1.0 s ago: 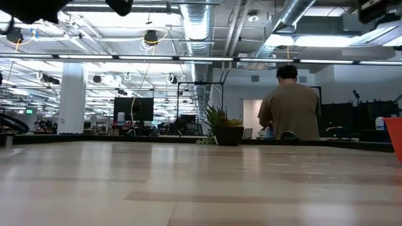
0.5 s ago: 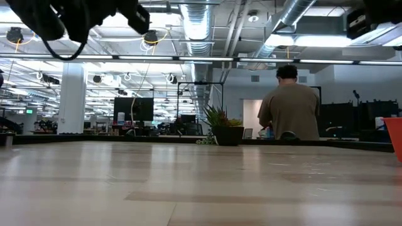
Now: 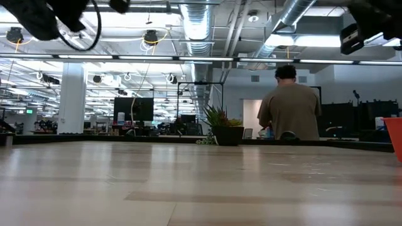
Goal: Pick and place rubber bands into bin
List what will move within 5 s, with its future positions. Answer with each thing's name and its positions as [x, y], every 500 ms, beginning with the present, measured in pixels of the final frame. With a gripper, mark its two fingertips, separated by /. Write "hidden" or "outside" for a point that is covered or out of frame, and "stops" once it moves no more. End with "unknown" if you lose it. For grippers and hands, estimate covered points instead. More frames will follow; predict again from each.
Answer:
robot's left gripper: outside outside outside outside [96, 6]/outside [105, 36]/[102, 26] [107, 62]/[106, 55] stops
robot's right gripper: outside/[350, 3] [344, 15]/[335, 24] [343, 19]/[335, 27] [343, 19]/[335, 28] [343, 21]/[334, 29] [336, 36]/[328, 43] [335, 41]/[328, 48] stops

